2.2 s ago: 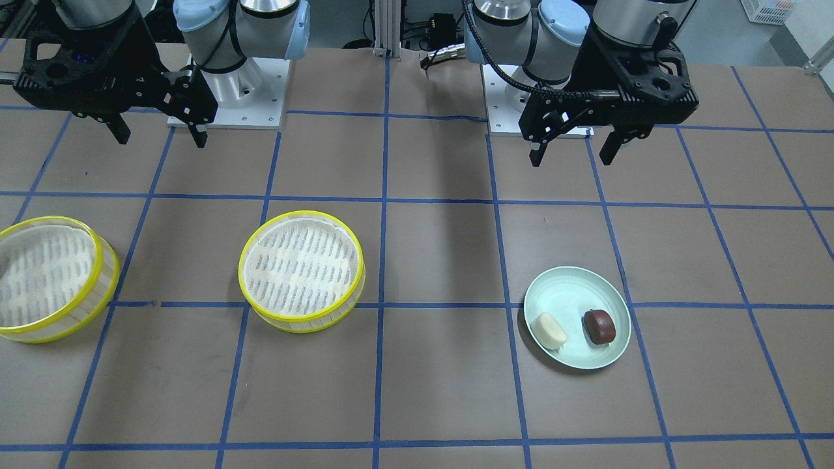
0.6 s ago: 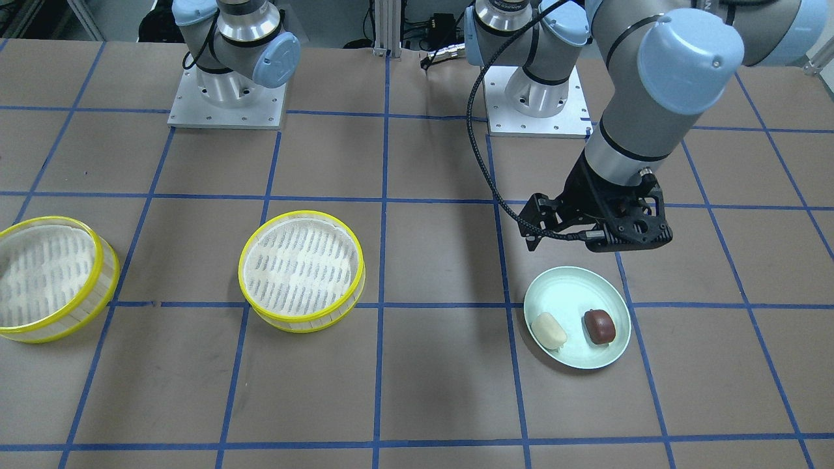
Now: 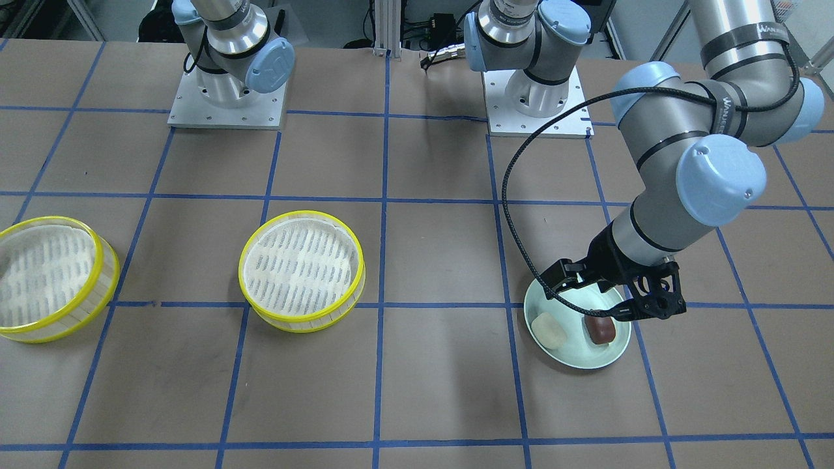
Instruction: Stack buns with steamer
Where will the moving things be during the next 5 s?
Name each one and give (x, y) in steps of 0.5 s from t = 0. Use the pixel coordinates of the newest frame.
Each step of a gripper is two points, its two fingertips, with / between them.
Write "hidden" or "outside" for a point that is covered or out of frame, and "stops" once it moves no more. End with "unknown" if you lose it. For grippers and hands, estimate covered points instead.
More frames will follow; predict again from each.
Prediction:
yellow-rimmed steamer tray: (48, 279) (48, 279) (48, 278) (41, 260) (34, 241) (32, 208) (43, 177) (46, 178) (53, 183) (69, 192) (91, 200)
white bun: (551, 330) (551, 330) (551, 330) (556, 330) (561, 331) (553, 320) (456, 281) (383, 275) (327, 271) (304, 271) (301, 275)
robot's left gripper: (596, 286)/(547, 293) (587, 319)/(543, 326) (576, 325)/(535, 332) (569, 326)/(534, 333) (559, 329)/(545, 331) (550, 311)/(547, 311) (458, 272)/(454, 273) (373, 260)/(369, 261) (327, 266)/(322, 267) (329, 261)/(288, 267) (329, 255)/(277, 261)
robot's right gripper: outside outside outside outside outside outside outside outside outside outside (21, 190)/(13, 190)

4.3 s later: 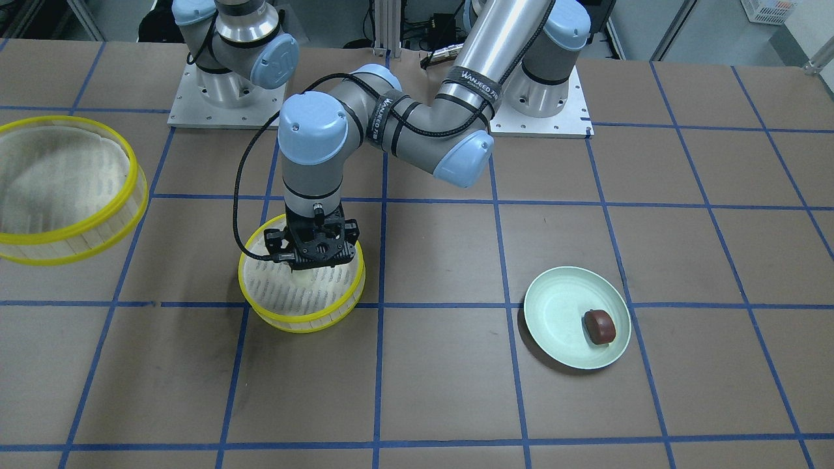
yellow-rimmed steamer tray: (63, 190) (84, 197) (106, 205) (160, 219) (249, 240) (275, 247) (284, 250) (292, 253) stops
brown bun: (599, 326) (599, 326) (599, 326) (599, 326) (599, 326) (600, 327) (602, 328) (603, 329) (599, 323) (594, 315) (588, 306)
robot's left gripper: (328, 264)/(297, 269) (329, 255)/(277, 262) (337, 258)/(284, 265) (401, 272)/(347, 281) (535, 290)/(485, 301) (632, 297)/(588, 309) (626, 304)/(586, 317) (618, 317)/(582, 329) (604, 324)/(589, 329) (602, 324)/(598, 325) (590, 303)/(586, 303)
robot's right gripper: outside (11, 187)/(3, 187) (30, 193)/(21, 193) (82, 211)/(74, 211) (185, 234)/(178, 234) (222, 246)/(216, 246) (229, 249)/(224, 249) (234, 250)/(228, 251) (236, 254)/(230, 255) (240, 253)/(230, 255) (244, 239)/(201, 244)

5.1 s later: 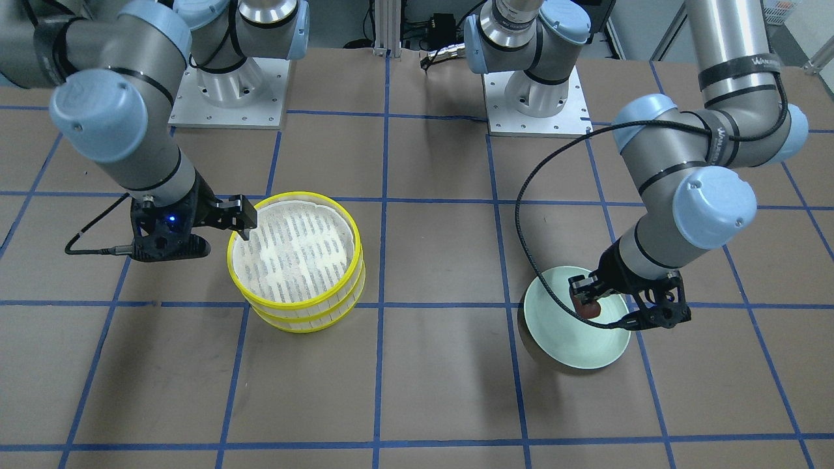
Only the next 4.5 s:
brown bun: (588, 305) (482, 273) (399, 251) (361, 250) (323, 249) stops
robot's left gripper: (585, 298)/(581, 299) (488, 255)/(484, 257) (373, 242)/(369, 244) (311, 246)/(307, 248) (317, 243)/(281, 252) (339, 241)/(286, 253) (414, 240)/(358, 249) (553, 216)/(495, 222) (588, 182)/(527, 188) (593, 173)/(531, 180)
robot's right gripper: (243, 233)/(195, 238) (202, 140)/(129, 143) (179, 137)/(100, 136) (166, 156)/(84, 153) (168, 154)/(87, 151) (179, 161)/(100, 159) stops

